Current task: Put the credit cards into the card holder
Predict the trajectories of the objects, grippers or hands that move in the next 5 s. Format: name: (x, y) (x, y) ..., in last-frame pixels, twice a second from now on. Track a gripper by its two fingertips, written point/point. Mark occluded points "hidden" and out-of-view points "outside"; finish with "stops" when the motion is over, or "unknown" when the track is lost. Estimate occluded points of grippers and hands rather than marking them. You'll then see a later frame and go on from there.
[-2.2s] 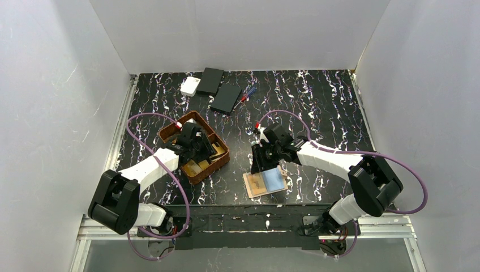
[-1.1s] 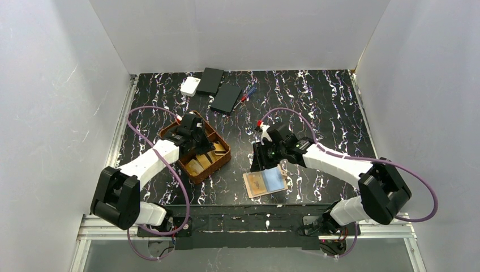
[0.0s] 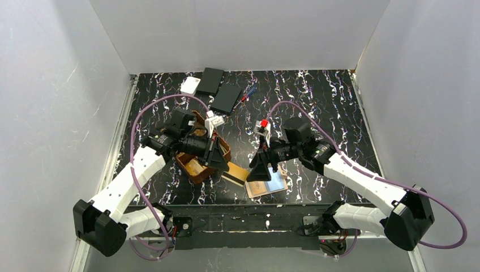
orange credit card with black stripe: (235, 174) (241, 182) (241, 156) (244, 145) (249, 156) (256, 169) (259, 177) (259, 178) (260, 180) (261, 182) (262, 184)
robot's left gripper: (229, 168)/(229, 169) (236, 175)/(236, 176) (225, 158)/(232, 153) (239, 151)/(242, 147) (245, 157)/(246, 157) (254, 176)/(255, 175) (257, 177)/(257, 176) (256, 180)/(257, 180) (257, 181)/(258, 181) (257, 186)/(258, 185) (259, 185)/(260, 185)
robot's right gripper: (246, 178)/(249, 166) (249, 186)/(249, 186) (246, 165)/(246, 165) (246, 152)/(246, 152) (254, 145)/(266, 145) (276, 172)/(283, 170) (280, 177)/(284, 176) (280, 177)/(280, 177) stops

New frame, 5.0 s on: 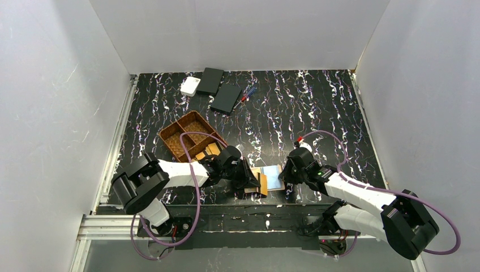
orange credit card with black stripe: (262, 184) (261, 182) (263, 177) (264, 178) (266, 178) (269, 179) (274, 178) stops
robot's left gripper: (260, 185)/(260, 185) (258, 182)/(259, 182) (260, 178)/(261, 178) (262, 178)/(262, 178) (260, 181)/(265, 179) (262, 178)/(268, 177) (267, 181)/(274, 180) (266, 182)/(273, 181) (269, 182)/(277, 181) (264, 175)/(275, 175) (244, 181)/(256, 183)
robot's right gripper: (280, 177)/(280, 177) (280, 177)/(280, 177) (280, 177)/(280, 177) (280, 177)/(280, 177) (282, 179)/(283, 179) (282, 178)/(284, 178) (280, 180)/(283, 180) (283, 180)/(287, 181) (282, 180)/(284, 181) (277, 175)/(291, 176) (279, 173)/(293, 171)

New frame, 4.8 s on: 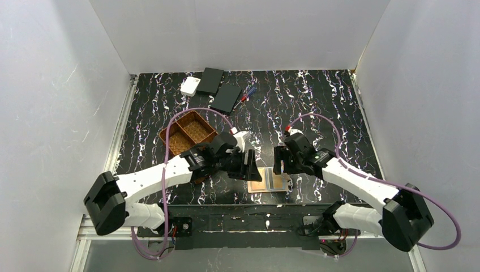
tan card holder with blue sleeves: (268, 180) (268, 180) (269, 179) (271, 179) (272, 179) (274, 179) (272, 178) hidden (263, 165) (261, 165) (258, 166)
robot's left gripper: (250, 177)/(261, 179) (241, 186)/(253, 187) (242, 184)/(253, 185) (241, 183)/(253, 184) (241, 185)/(252, 185) (243, 182)/(253, 182) (233, 174)/(243, 173) (222, 174)/(233, 173) (220, 176)/(231, 175) (221, 176)/(233, 175) (226, 176)/(237, 174)
robot's right gripper: (274, 170)/(290, 169) (289, 174)/(291, 174) (287, 161)/(287, 161) (267, 165)/(267, 165) (260, 185)/(261, 185) (253, 173)/(264, 169) (262, 176)/(274, 160) (268, 190)/(274, 171) (265, 180)/(268, 172) (260, 171)/(260, 171) (257, 165)/(257, 165)

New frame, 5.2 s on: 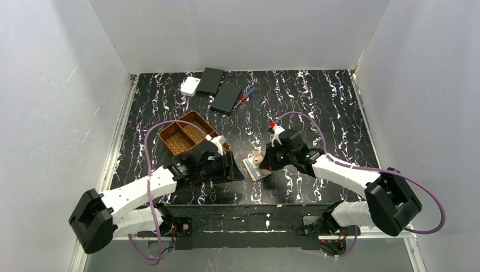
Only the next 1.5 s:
tan card holder with blue sleeves: (257, 167) (274, 166) stops
robot's left gripper: (233, 179)/(244, 177) (252, 175)/(263, 173) (266, 168)/(276, 167) (275, 173)/(278, 172)
robot's right gripper: (261, 166)/(261, 166) (274, 167)/(275, 167) (273, 161)/(282, 162) (285, 165)/(291, 169)

